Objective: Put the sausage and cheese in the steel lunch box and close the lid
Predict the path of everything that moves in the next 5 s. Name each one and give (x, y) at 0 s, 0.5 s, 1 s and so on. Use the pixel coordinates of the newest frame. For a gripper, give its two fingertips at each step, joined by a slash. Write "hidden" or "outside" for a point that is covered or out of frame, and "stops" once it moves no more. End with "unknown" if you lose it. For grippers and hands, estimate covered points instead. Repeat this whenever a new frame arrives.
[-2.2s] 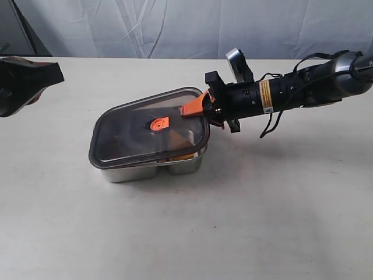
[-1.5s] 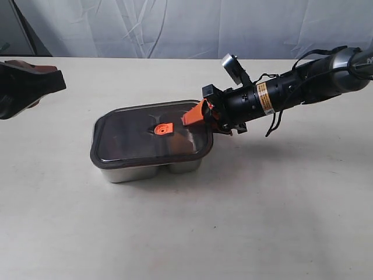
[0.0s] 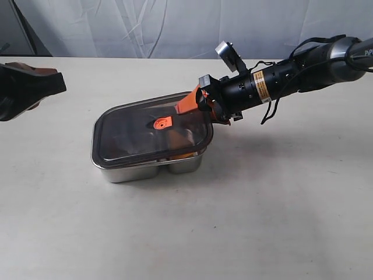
dark translucent lid with orange valve: (153, 129) (155, 128) (157, 127) (160, 127) (162, 129) (160, 131) (156, 133) (151, 134) stops
robot's left gripper: (29, 63)/(29, 63) (29, 63)/(29, 63) (39, 74)/(40, 74) (58, 84)/(58, 84) (58, 79)/(59, 79) (68, 91)/(68, 91) (74, 96)/(74, 96) (74, 96)/(74, 96) (53, 100)/(54, 100) (20, 113)/(20, 113) (23, 95)/(23, 95)
robot's right gripper: (176, 109)/(189, 119) (175, 108)/(188, 118) (186, 102)/(197, 113) (196, 98)/(204, 109) (194, 95)/(206, 111) (192, 105)/(205, 121) (184, 110)/(197, 124) (185, 109)/(198, 124) (197, 103)/(209, 119) (204, 100)/(215, 116) (220, 104)/(220, 104)

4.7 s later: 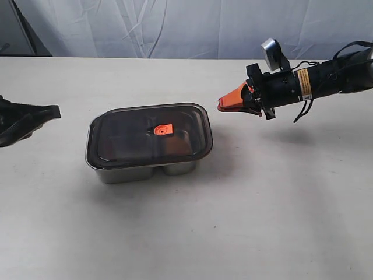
robot's left gripper: (19, 116)/(19, 116) (10, 84)/(10, 83) (39, 103)/(39, 103) (39, 92)/(40, 92) (41, 93)/(41, 93) (46, 83)/(46, 83) (66, 85)/(66, 85) (104, 106)/(104, 106) (90, 135)/(91, 135) (97, 138)/(97, 137) (93, 112)/(93, 111)
robot's right gripper: (218, 103)/(220, 107) (220, 104)/(220, 104) (226, 99)/(226, 99) (207, 127)/(207, 127) (202, 123)/(202, 123) (200, 125)/(200, 125) (211, 121)/(211, 121) (201, 96)/(201, 96) (169, 148)/(169, 148) (168, 152)/(168, 152) (175, 101)/(175, 101)

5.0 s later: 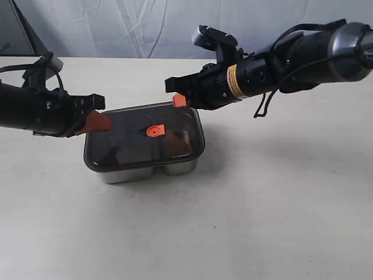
robot's left gripper: (93, 112)/(93, 111) (89, 117)/(90, 117) (71, 62)/(71, 62) outside outside outside outside outside stops
robot's right gripper: (175, 101)/(175, 101) (172, 116)/(172, 116) (196, 71)/(196, 71) (253, 117)/(253, 117) (259, 159)/(259, 159) (257, 161)/(257, 161) (257, 161)/(257, 161) (257, 161)/(257, 161) (271, 142)/(271, 142) (362, 153)/(362, 153) outside

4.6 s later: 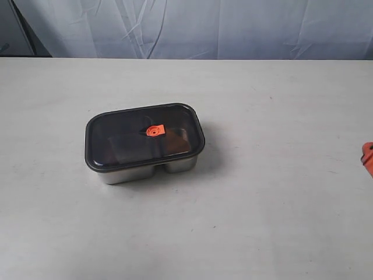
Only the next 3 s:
robot's right gripper: (370, 151)/(370, 151) outside outside outside outside stops

